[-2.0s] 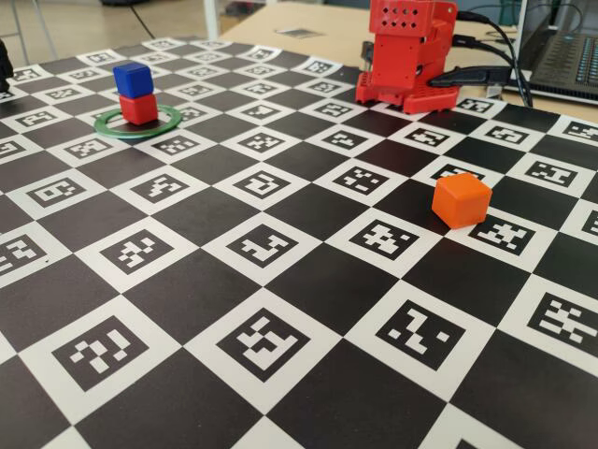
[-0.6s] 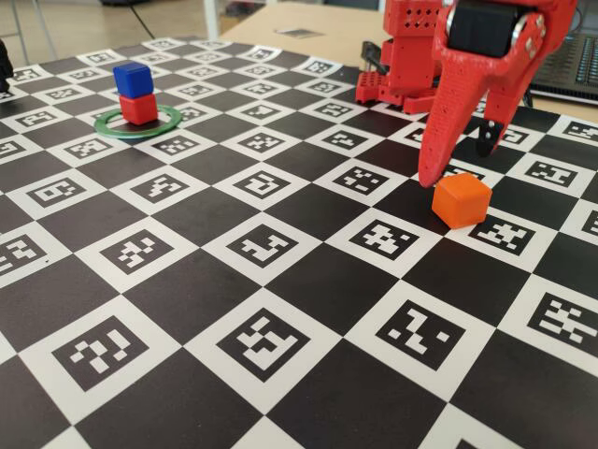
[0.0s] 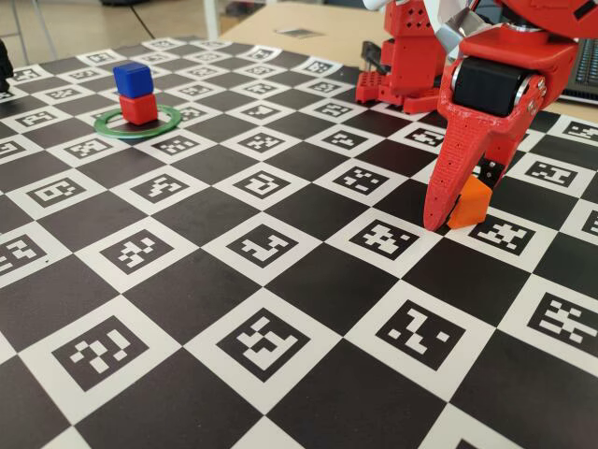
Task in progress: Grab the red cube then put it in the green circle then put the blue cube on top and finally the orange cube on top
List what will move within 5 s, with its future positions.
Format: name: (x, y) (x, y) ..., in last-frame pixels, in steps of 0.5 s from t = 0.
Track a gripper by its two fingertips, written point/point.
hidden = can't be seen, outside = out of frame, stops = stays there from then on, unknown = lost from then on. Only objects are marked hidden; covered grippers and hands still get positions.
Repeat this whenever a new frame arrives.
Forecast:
orange cube: (462, 200) (462, 200) (462, 200) (462, 200) (462, 200) (462, 200) (456, 201) (453, 202) (452, 202) (463, 191) (399, 119)
red robot gripper: (433, 229)/(484, 195) (428, 235)/(484, 201) (420, 236)/(484, 203) (422, 234)/(492, 208) (418, 228)/(496, 208) (410, 236)/(490, 219) (396, 232)/(481, 211) (401, 230)/(477, 208) (420, 225)/(474, 206) (436, 214)/(482, 193) (373, 146)/(419, 124)

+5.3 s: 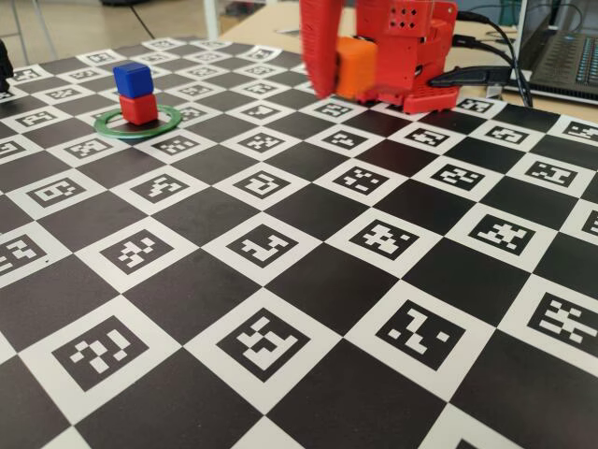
orange cube: (349, 67) (198, 16) hidden (128, 0) (126, 10) (123, 23) (129, 34) (137, 43) (128, 43) (122, 44) (125, 50)
red robot gripper: (324, 97)/(371, 75) (174, 37)/(216, 22) outside (106, 14)/(146, 4) (105, 26)/(144, 16) (104, 40)/(143, 32) (112, 53)/(148, 44) (120, 62)/(155, 53) (110, 60)/(147, 53) (103, 60)/(142, 53) (106, 67)/(144, 59)

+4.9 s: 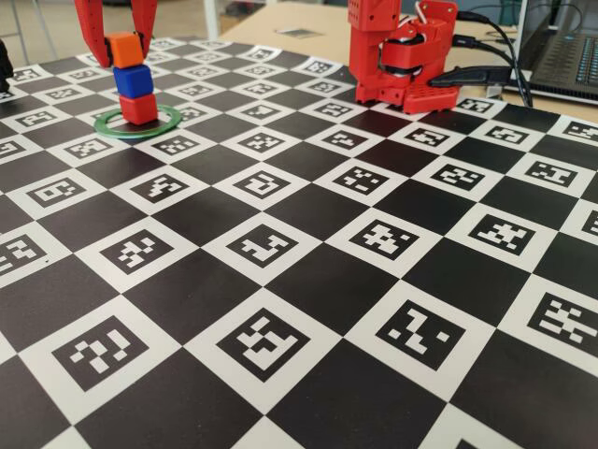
red robot gripper: (106, 66)/(144, 59) (107, 68)/(146, 61) (95, 69)/(147, 61) (80, 71)/(149, 61) (70, 58)/(148, 51) (67, 37)/(147, 36) outside (216, 3)/(213, 0) (236, 25)/(232, 23) (272, 54)/(267, 53) (306, 85)/(300, 86)

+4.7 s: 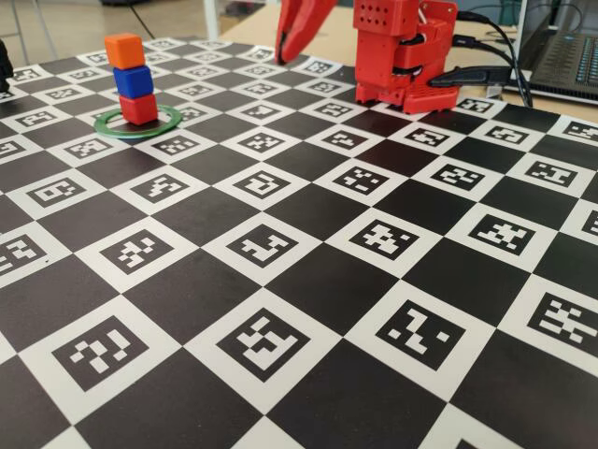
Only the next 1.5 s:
red robot gripper: (285, 64)/(279, 64) (320, 100)/(313, 101) (327, 114)/(320, 116) (334, 125)/(325, 127)

